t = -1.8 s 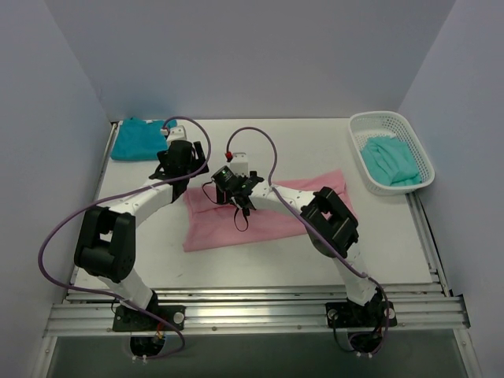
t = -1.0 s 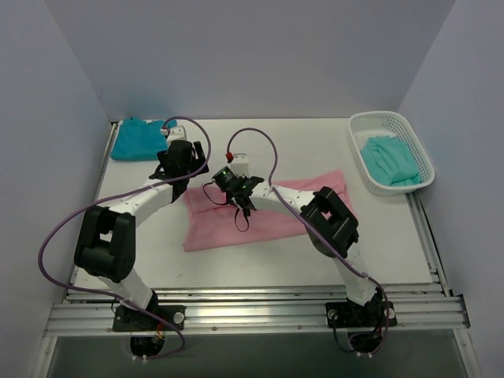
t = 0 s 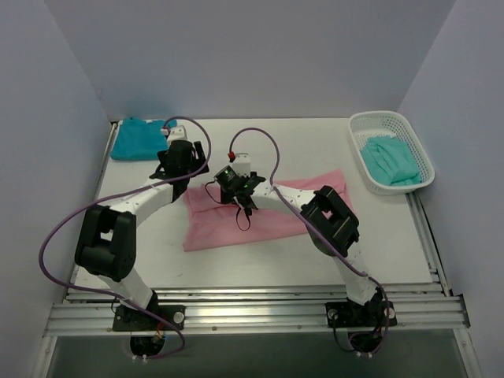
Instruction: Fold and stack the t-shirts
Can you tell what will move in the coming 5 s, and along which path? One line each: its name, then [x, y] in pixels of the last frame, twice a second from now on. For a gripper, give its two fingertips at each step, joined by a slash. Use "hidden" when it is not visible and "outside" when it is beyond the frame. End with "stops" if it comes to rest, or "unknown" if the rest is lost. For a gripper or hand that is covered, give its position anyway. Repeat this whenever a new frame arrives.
pink t-shirt: [265, 211] [265, 211] [265, 211] [265, 212] [265, 216] [263, 221] stops
robot's left gripper: [178, 169]/[202, 162] [178, 169]/[201, 163] [178, 168]/[202, 162] [178, 169]/[202, 162] [178, 172]/[201, 166] [181, 174]/[205, 168] [187, 190]/[211, 183] [191, 212]/[215, 205] [198, 213]/[217, 208] [209, 209]/[209, 209] [208, 208]/[208, 208]
robot's right gripper: [229, 196]/[244, 196] [236, 198]/[239, 198] [237, 198]/[237, 198] [239, 200]/[239, 200] [241, 210]/[241, 210] [233, 221]/[255, 220] [236, 211]/[261, 209] [267, 183]/[296, 187] [276, 186]/[305, 190] stops

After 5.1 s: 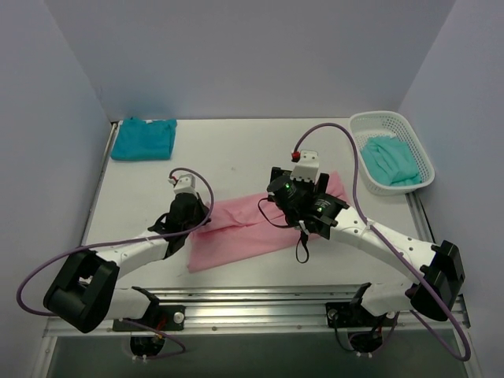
robot's left gripper: [208, 210]/[208, 209] [204, 213]/[209, 213] [205, 214]/[208, 213] [204, 216]/[207, 216] [205, 217]/[205, 217] [207, 212]/[207, 212] [209, 234]/[209, 234] [224, 250]/[224, 250] [200, 252]/[227, 255] [195, 245]/[222, 245] [193, 239]/[219, 236]
robot's right gripper: [278, 187]/[307, 191] [277, 188]/[306, 192] [277, 188]/[306, 193] [277, 189]/[306, 194] [277, 190]/[306, 194] [276, 191]/[305, 195] [275, 195]/[304, 199] [278, 199]/[306, 204] [269, 204]/[297, 207] [244, 199]/[260, 199] [246, 215]/[246, 215]

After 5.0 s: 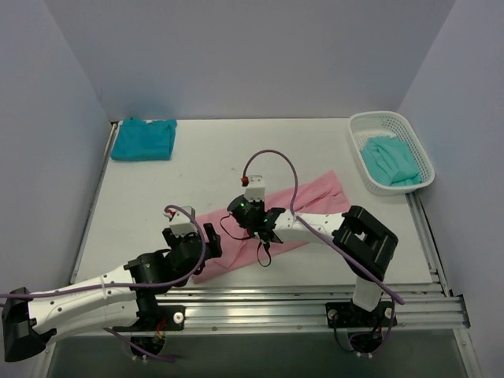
pink t-shirt: [269, 226] [269, 227] [270, 229] [270, 230] [270, 230] [271, 230] [273, 230] [273, 230] [273, 230] [274, 227] [278, 208]
robot's left gripper: [193, 239]/[219, 236] [193, 241]/[219, 238] [194, 240]/[220, 238] [193, 241]/[220, 238] [186, 239]/[212, 235] [185, 240]/[211, 236] [185, 241]/[212, 235] [200, 229]/[225, 222] [223, 238]/[223, 238] [214, 244]/[214, 244] [217, 211]/[217, 211]
robot's right gripper: [246, 215]/[246, 215] [252, 238]/[252, 238] [242, 235]/[242, 235] [241, 221]/[241, 221] [243, 226]/[243, 226] [247, 240]/[247, 240] [245, 241]/[255, 240] [239, 219]/[270, 221] [263, 210]/[296, 215] [281, 207]/[313, 213] [291, 202]/[323, 209]

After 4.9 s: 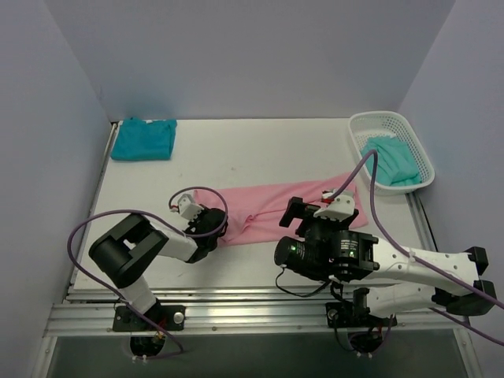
pink t-shirt: [279, 209] [273, 204] [272, 204] [272, 204] [272, 204] [279, 200] [280, 190] [277, 179] [270, 170] [265, 169] [264, 169]
robot's left gripper: [217, 213]/[217, 213] [216, 175]/[216, 175] [217, 154]/[217, 154] [189, 138]/[207, 123] [214, 188]/[214, 188] [219, 200]/[219, 200] [222, 178]/[222, 178] [222, 152]/[222, 152] [225, 135]/[228, 131] [219, 113]/[232, 101] [248, 177]/[267, 167]
robot's right gripper: [290, 202]/[323, 210] [301, 189]/[334, 199] [313, 179]/[347, 191] [302, 170]/[335, 180] [285, 172]/[317, 178] [292, 169]/[324, 176] [304, 164]/[335, 173] [315, 160]/[345, 170] [313, 162]/[343, 171] [314, 161]/[344, 171] [316, 167]/[346, 177]

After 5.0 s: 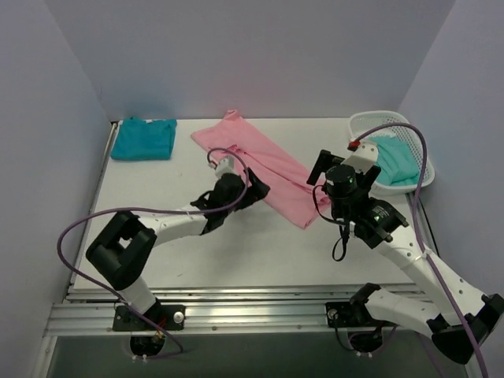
pink t-shirt: [264, 169] [264, 169] [264, 169] [264, 168] [264, 167] [256, 170] [243, 188] [234, 195] [225, 199] [219, 202] [219, 202]
robot's left gripper: [249, 195]/[268, 185] [274, 221]/[292, 208] [287, 218]/[303, 204] [292, 215]/[301, 207] [296, 211]/[296, 211] [278, 216]/[278, 216] [232, 239]/[232, 239] [182, 237]/[199, 223] [178, 248]/[199, 234] [180, 249]/[191, 241] [186, 253]/[189, 250]
robot's right gripper: [317, 167]/[347, 177] [324, 170]/[354, 181] [326, 172]/[356, 182] [326, 172]/[356, 183] [326, 172]/[356, 183] [325, 173]/[355, 183] [306, 180]/[335, 188] [265, 211]/[293, 211] [255, 220]/[280, 221] [225, 263]/[247, 260] [211, 284]/[229, 282]

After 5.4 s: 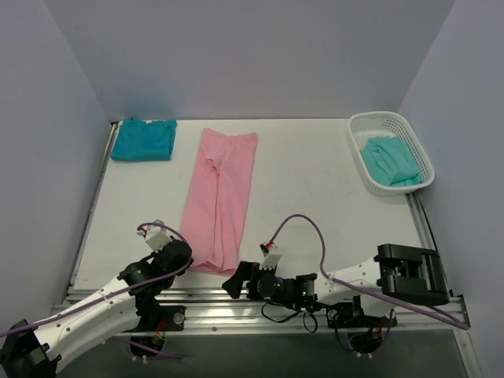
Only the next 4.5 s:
pink t-shirt: [219, 202] [219, 202] [219, 202] [216, 202] [216, 202] [216, 202] [216, 202] [216, 202] [223, 201] [230, 200]
robot's left gripper: [186, 254]/[190, 252] [175, 250]/[191, 238] [172, 251]/[190, 238] [172, 255]/[189, 242] [172, 255]/[189, 243] [172, 256]/[189, 244] [172, 256]/[189, 244] [173, 254]/[189, 242] [173, 255]/[190, 243] [185, 258]/[201, 248]
robot's right gripper: [225, 285]/[245, 285] [250, 262]/[275, 263] [227, 255]/[250, 255] [212, 257]/[222, 258] [233, 263]/[238, 263] [231, 257]/[245, 257] [218, 260]/[237, 258] [216, 260]/[220, 260] [229, 259]/[229, 259] [257, 237]/[257, 237]

